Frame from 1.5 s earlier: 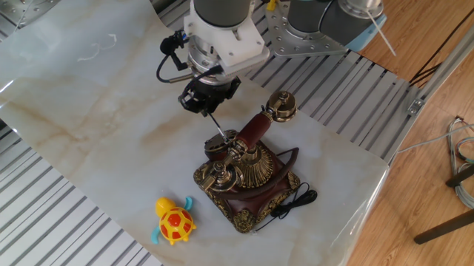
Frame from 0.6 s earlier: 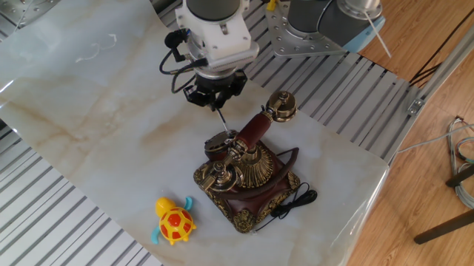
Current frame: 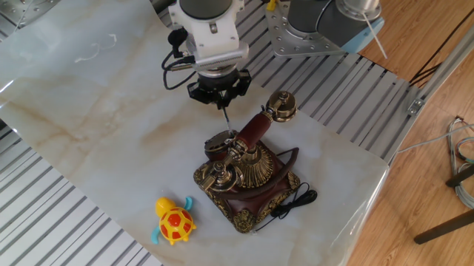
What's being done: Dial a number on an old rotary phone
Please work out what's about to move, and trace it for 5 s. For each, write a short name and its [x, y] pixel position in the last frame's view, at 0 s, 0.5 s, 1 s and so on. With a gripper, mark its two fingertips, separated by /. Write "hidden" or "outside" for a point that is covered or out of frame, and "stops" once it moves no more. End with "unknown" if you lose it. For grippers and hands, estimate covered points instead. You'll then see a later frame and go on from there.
thin black and silver pen: [227, 118] [233, 114] [239, 110] [245, 107] [250, 106] [247, 106] [239, 105] stops
gripper: [223, 105]/[223, 105] [226, 101]/[226, 101] [240, 96]/[239, 96] [250, 92]/[249, 92] [256, 91]/[255, 91] [255, 90]/[254, 90] [246, 90]/[246, 90] [244, 94]/[244, 94] [247, 90]/[247, 90] stops

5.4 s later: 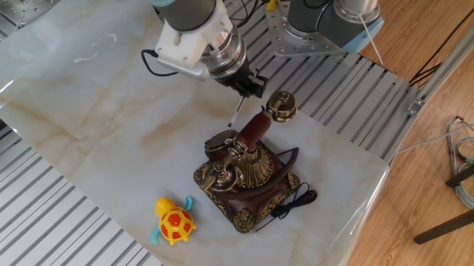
thin black and silver pen: [239, 108] [240, 112] [238, 117] [236, 120] [234, 121] [233, 122] [236, 121] [237, 120] [235, 122] [233, 124] [231, 125]
gripper: [248, 93]/[247, 93] [248, 98]/[248, 98] [247, 102]/[246, 102] [245, 106]/[244, 106] [242, 108]/[241, 108] [239, 109]/[238, 109] [243, 107]/[243, 107] [246, 107]/[245, 107] [245, 107]/[244, 107] [242, 109]/[241, 109] [239, 115]/[238, 114]

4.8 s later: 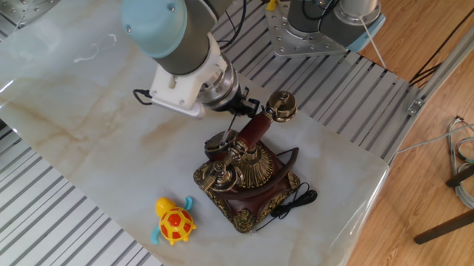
thin black and silver pen: [232, 125] [230, 126] [228, 128] [220, 125] [212, 122] [205, 120] [201, 124] [200, 132] [201, 144] [202, 155] [206, 164]
gripper: [239, 112]/[239, 112] [237, 118]/[237, 118] [236, 117]/[235, 117] [234, 119]/[233, 119] [230, 115]/[230, 115] [213, 106]/[212, 105] [203, 108]/[203, 108] [203, 119]/[202, 119] [200, 128]/[200, 128] [207, 143]/[207, 143] [212, 155]/[212, 155]

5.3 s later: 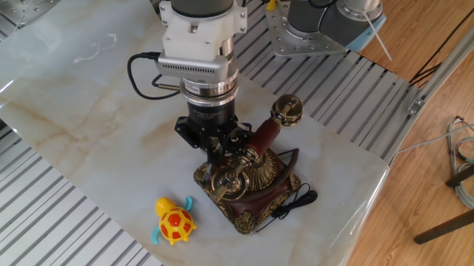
thin black and silver pen: [209, 169] [207, 169] [205, 166] [202, 158] [196, 150] [184, 143] [188, 132] [181, 126] [181, 129] [181, 129] [183, 122]
red and brass phone handset: [258, 146] [256, 144] [254, 142] [250, 139] stops
gripper: [217, 159]/[216, 159] [217, 160]/[216, 160] [212, 157]/[211, 156] [205, 147]/[204, 147] [197, 140]/[197, 140] [183, 131]/[182, 131] [184, 118]/[184, 118] [175, 113]/[174, 113] [174, 119]/[174, 119] [171, 117]/[171, 117] [175, 112]/[174, 112]

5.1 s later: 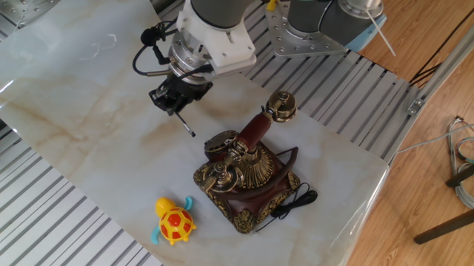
thin black and silver pen: [183, 121] [182, 119] [186, 123] [187, 127] [190, 130] [198, 133] [201, 134] [196, 128] [195, 126] [204, 127] [209, 129]
gripper: [174, 111]/[173, 111] [173, 107]/[173, 107] [176, 110]/[176, 110] [177, 116]/[176, 116] [181, 119]/[180, 119] [190, 123]/[190, 123] [193, 124]/[192, 124] [188, 118]/[187, 118] [186, 116]/[186, 116] [198, 118]/[198, 119] [199, 121]/[199, 122]

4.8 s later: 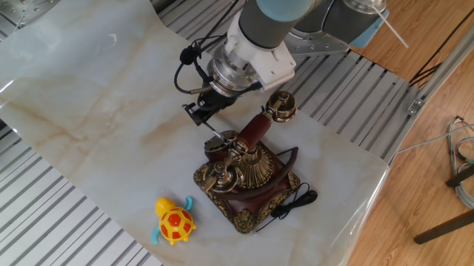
gripper: [201, 120]/[200, 120] [198, 121]/[198, 122] [196, 121]/[196, 121] [195, 122]/[195, 122] [195, 123]/[194, 123] [195, 122]/[195, 123] [196, 123]/[196, 123] [195, 125]/[194, 126] [191, 131]/[191, 131] [193, 137]/[192, 137] [199, 130]/[198, 130]

